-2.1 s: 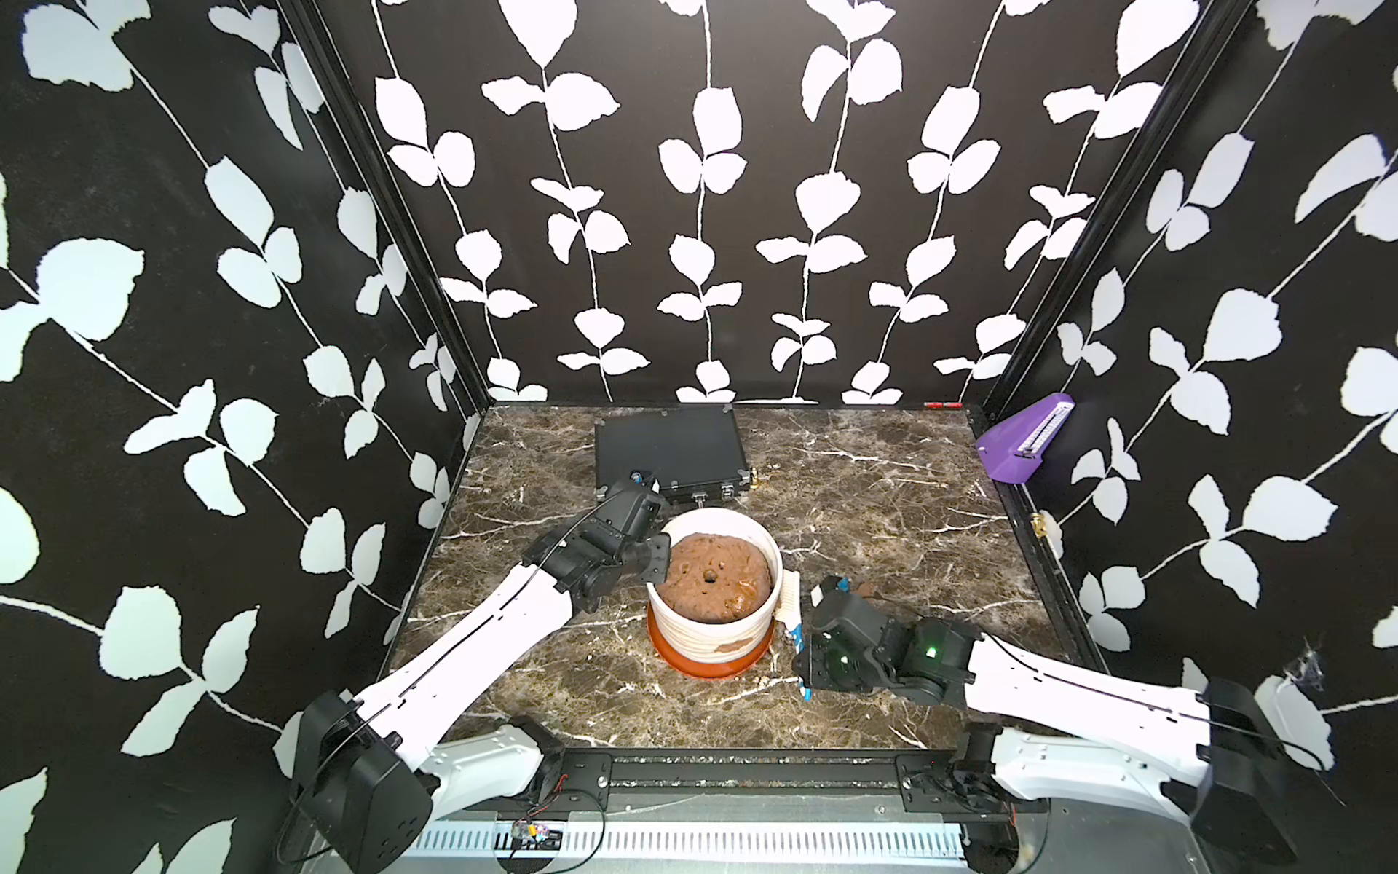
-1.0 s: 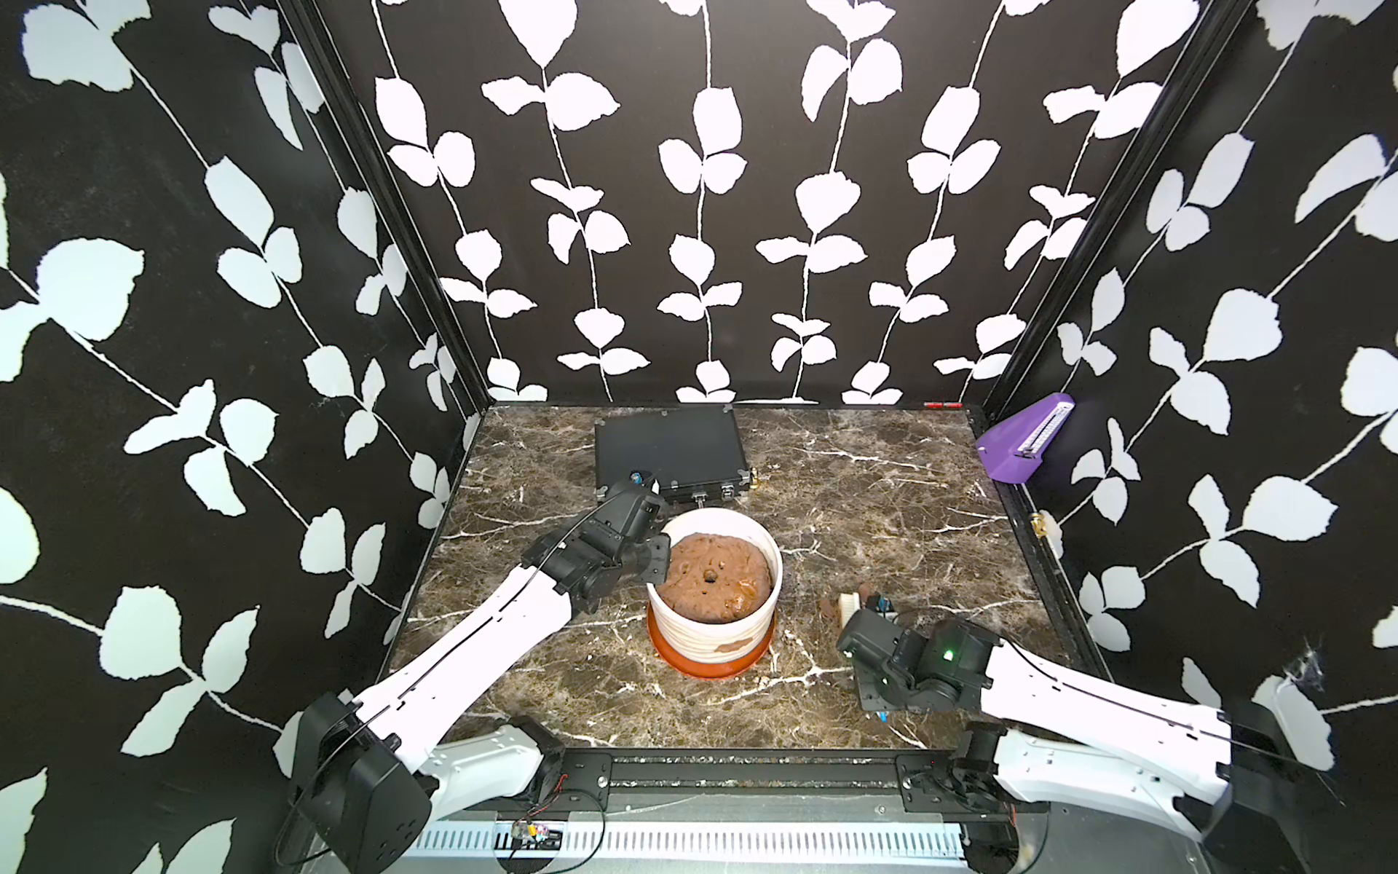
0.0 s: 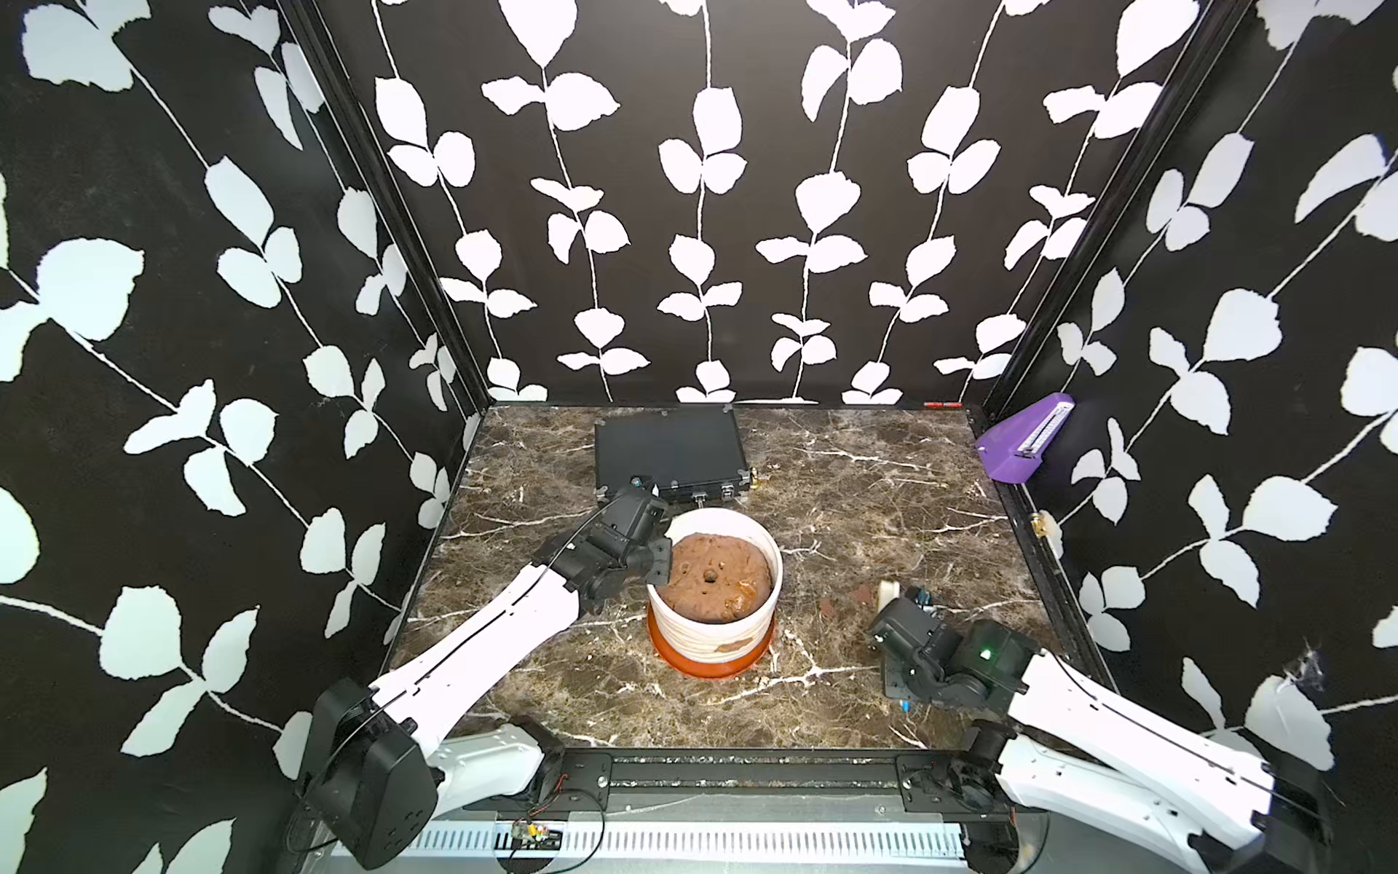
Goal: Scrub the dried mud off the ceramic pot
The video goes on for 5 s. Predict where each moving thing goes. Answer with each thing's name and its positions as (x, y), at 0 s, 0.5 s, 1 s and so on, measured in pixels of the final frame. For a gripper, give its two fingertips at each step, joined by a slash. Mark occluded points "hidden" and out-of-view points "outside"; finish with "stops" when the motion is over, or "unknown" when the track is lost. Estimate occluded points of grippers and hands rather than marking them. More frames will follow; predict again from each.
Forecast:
blue and white scrub brush: (896, 642) (891, 638) (865, 621) (847, 615) (833, 595) (830, 602) (827, 613) (821, 624) stops
left gripper: (668, 575)/(651, 579) (666, 575)/(651, 579) (668, 570)/(651, 570) (670, 567)/(653, 567) (679, 557)/(662, 552) (674, 560)/(655, 557) (668, 551)/(651, 546) (681, 531)/(665, 522) (691, 520)/(675, 510) stops
right gripper: (891, 673)/(906, 671) (885, 671)/(900, 669) (867, 655)/(882, 653) (845, 635)/(861, 633) (834, 624)/(849, 622) (830, 635)/(846, 632) (828, 645)/(844, 643) (823, 658)/(838, 656) (820, 665)/(836, 663) stops

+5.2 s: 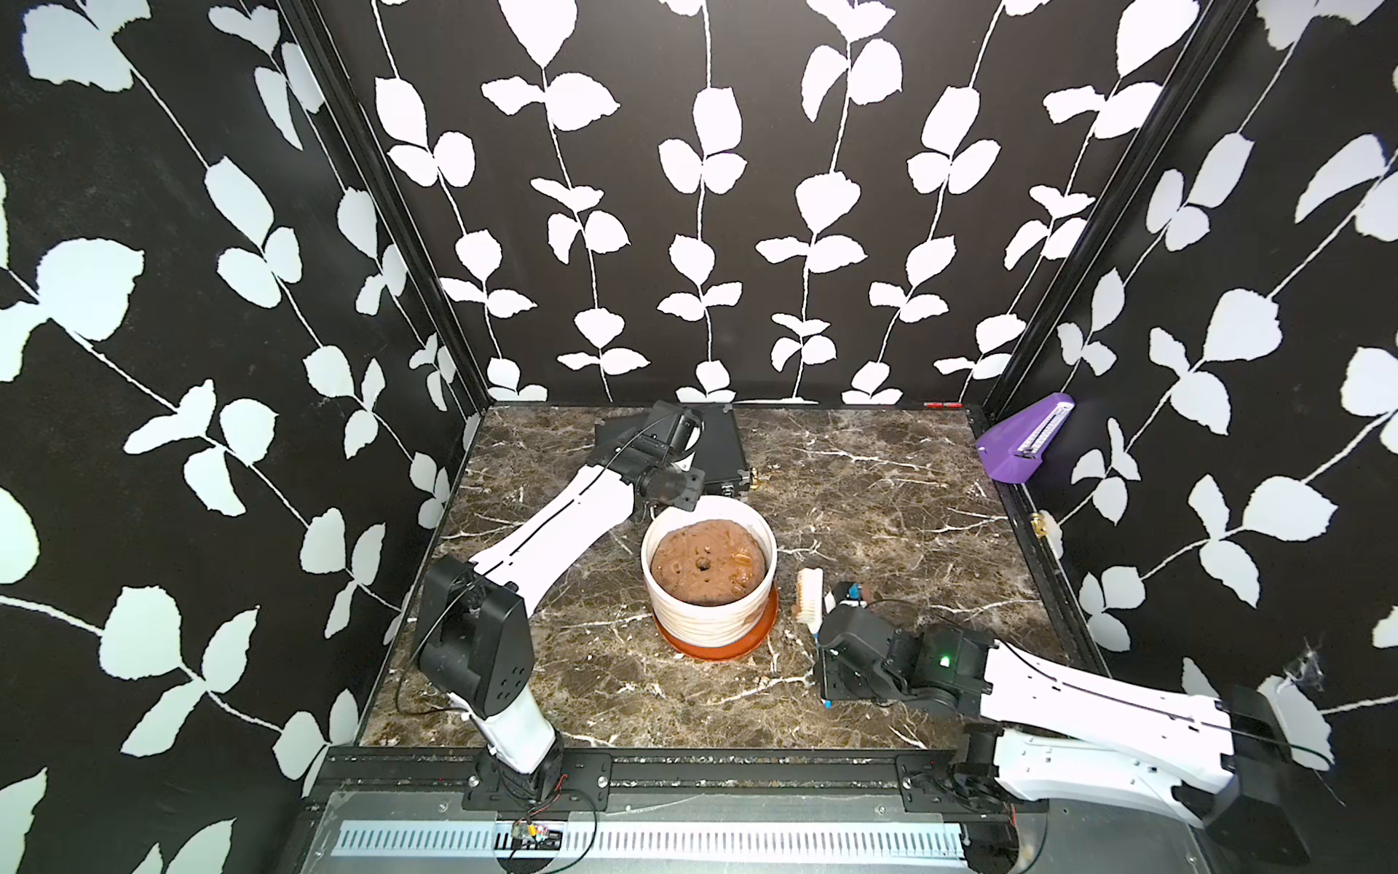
left gripper: (695, 511)/(677, 503) (690, 519)/(674, 508) (686, 526)/(670, 514) (682, 535)/(666, 524) (678, 545)/(660, 539) (672, 551)/(652, 547) (666, 555)/(649, 549) (666, 557)/(647, 550) (666, 558)/(647, 551) (664, 559)/(647, 553) (671, 551)/(655, 542)
right gripper: (817, 669)/(832, 666) (814, 669)/(829, 667) (810, 670)/(826, 668) (806, 667)/(821, 665) (799, 658)/(814, 656) (789, 652)/(804, 649) (798, 655)/(813, 653) (832, 665)/(847, 663) (827, 661)/(843, 658) (797, 647)/(814, 645) (805, 649)/(822, 646)

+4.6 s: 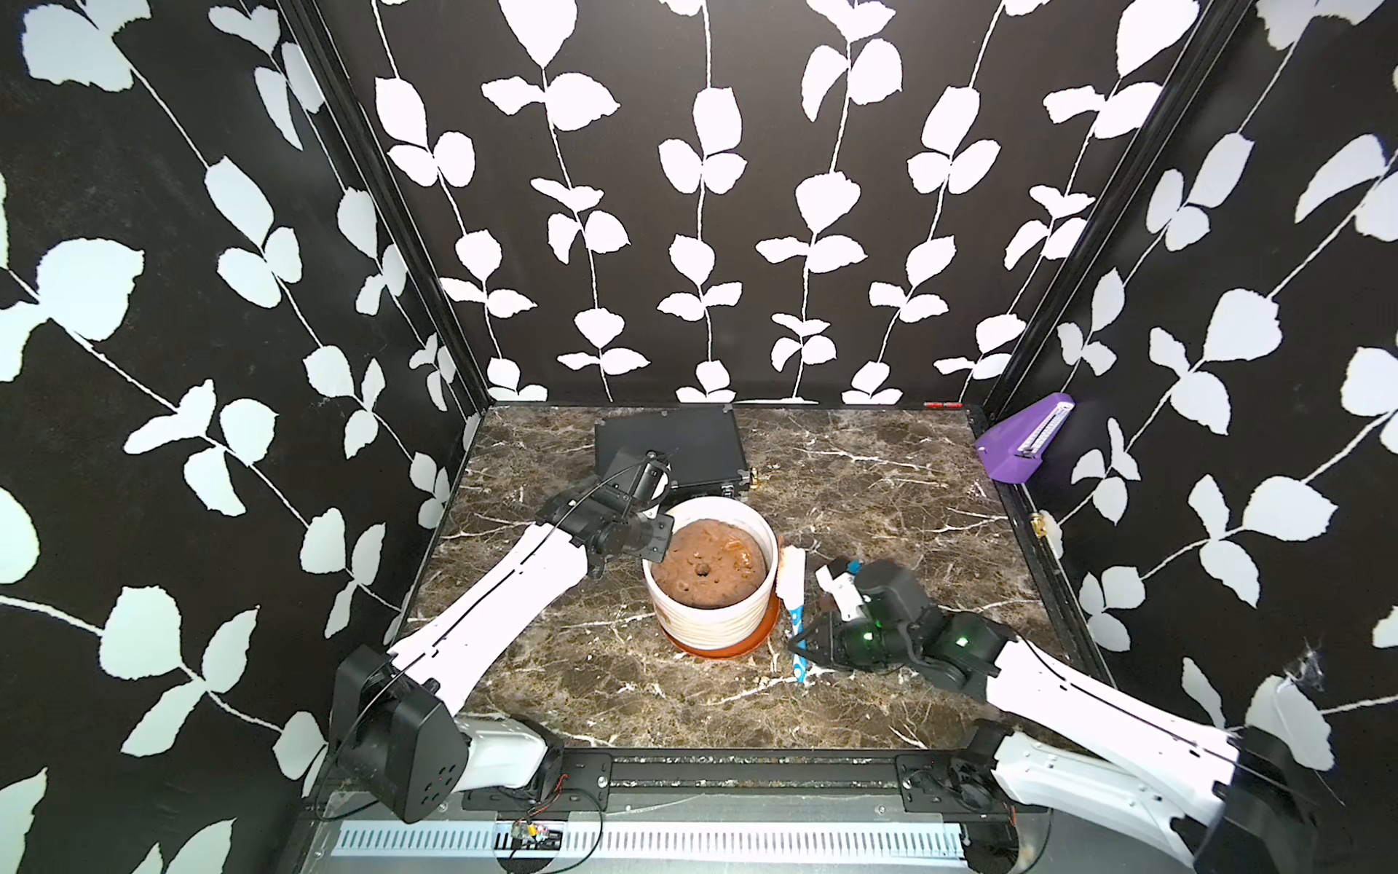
white ceramic pot with soil: (710, 572) (710, 572) (710, 572) (699, 581) (684, 591) (673, 599) (676, 597) (692, 589) (683, 594) stops
orange saucer: (719, 605) (719, 605) (719, 605) (709, 612) (696, 620) stops
blue and white scrub brush: (795, 612) (810, 617) (825, 622) (824, 624) (819, 626) (815, 626) (816, 623) (811, 625) (799, 635) stops
left gripper: (664, 559)/(647, 553) (673, 548)/(656, 539) (682, 538)/(666, 525) (673, 545)/(658, 532) (660, 557)/(644, 543) (651, 562)/(637, 549) (661, 552)/(647, 539) (654, 567)/(638, 558) (641, 578)/(622, 575) (647, 549)/(630, 545) (651, 538)/(635, 533)
right gripper: (791, 645)/(808, 642) (809, 651)/(826, 647) (827, 656)/(844, 652) (826, 658)/(843, 654) (821, 659)/(837, 655) (817, 659)/(833, 655) (816, 656)/(834, 651) (813, 657)/(829, 653) (801, 669)/(817, 665) stops

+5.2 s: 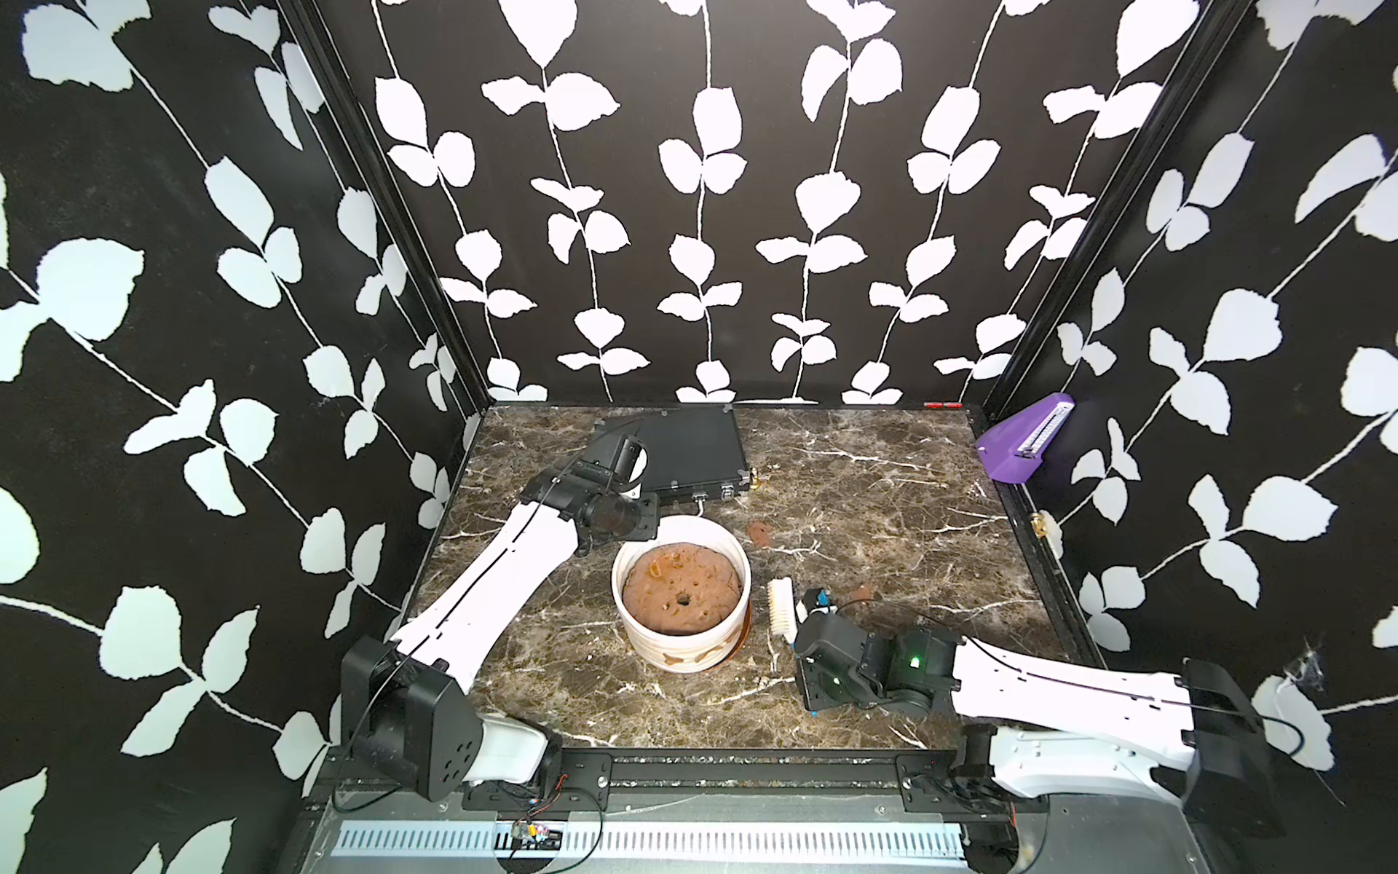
left gripper: (653, 538)/(636, 533) (636, 553)/(618, 548) (650, 541)/(634, 535) (660, 551)/(643, 543) (652, 564)/(635, 557) (640, 575)/(623, 568) stops

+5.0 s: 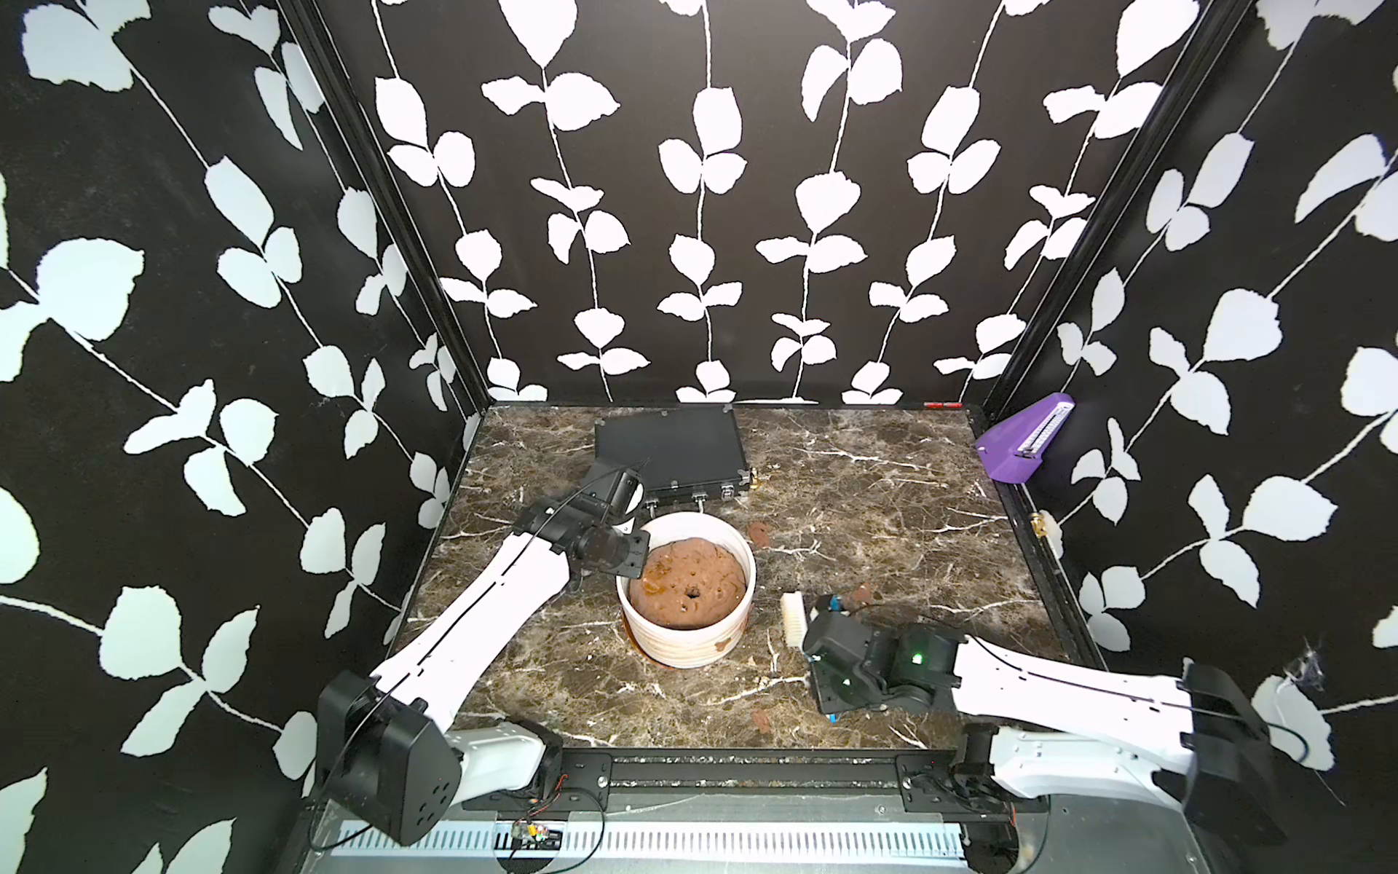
blue and white scrub brush: (810, 655) (793, 655) (778, 627) (762, 623) (778, 612) (830, 669) (824, 658) (786, 649) (782, 649) (767, 640) (774, 629)
right gripper: (813, 686)/(828, 682) (795, 686)/(810, 682) (778, 660)/(793, 655) (762, 655)/(780, 651) (780, 649)/(797, 645) (832, 693)/(847, 688) (826, 686)/(841, 682) (786, 682)/(804, 677) (784, 682)/(800, 677) (767, 671)/(784, 666) (777, 662)/(794, 657)

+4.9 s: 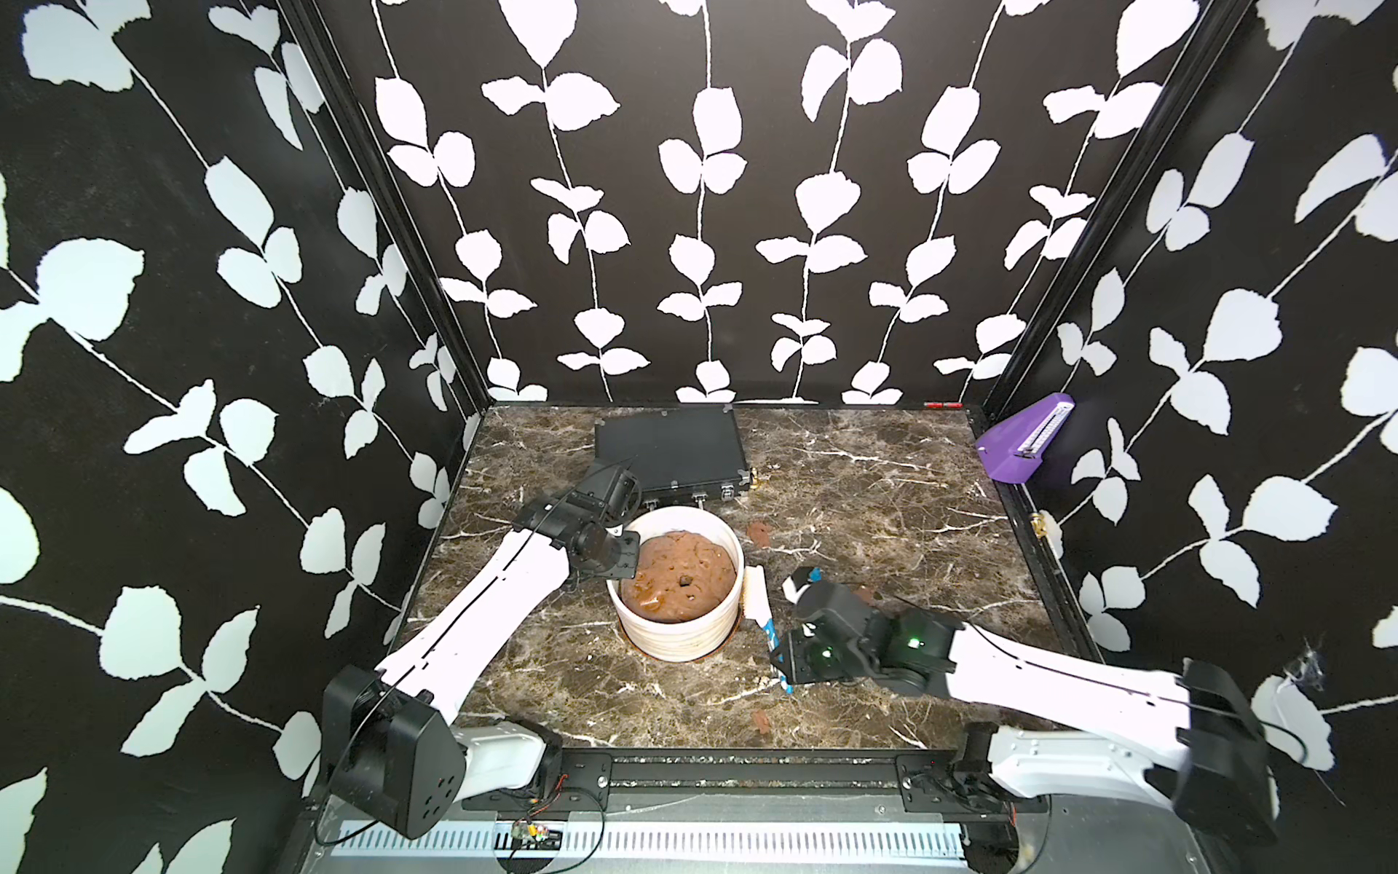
white ceramic pot with soil: (675, 583) (675, 583) (675, 583) (675, 583) (675, 583) (680, 577) (692, 559) stops
blue and white scrub brush: (769, 627) (795, 637) (821, 647) (830, 634) (871, 590) (907, 601) (904, 618) (902, 636) (906, 640) (922, 645) (922, 645)
left gripper: (633, 575)/(616, 570) (635, 572)/(618, 566) (637, 569)/(620, 562) (636, 561)/(629, 543) (637, 548)/(643, 519) (645, 542)/(641, 527) (651, 548)/(633, 544) (642, 559)/(625, 555) (647, 544)/(647, 509) (590, 487)/(478, 492) (590, 512)/(500, 513)
right gripper: (771, 660)/(789, 655) (798, 669)/(815, 663) (825, 678)/(842, 671) (833, 666)/(851, 660) (870, 627)/(887, 623) (902, 634)/(918, 633) (898, 647)/(913, 647) (893, 655)/(909, 655) (896, 653)/(920, 658) (931, 562)/(1035, 586) (936, 577)/(1033, 599)

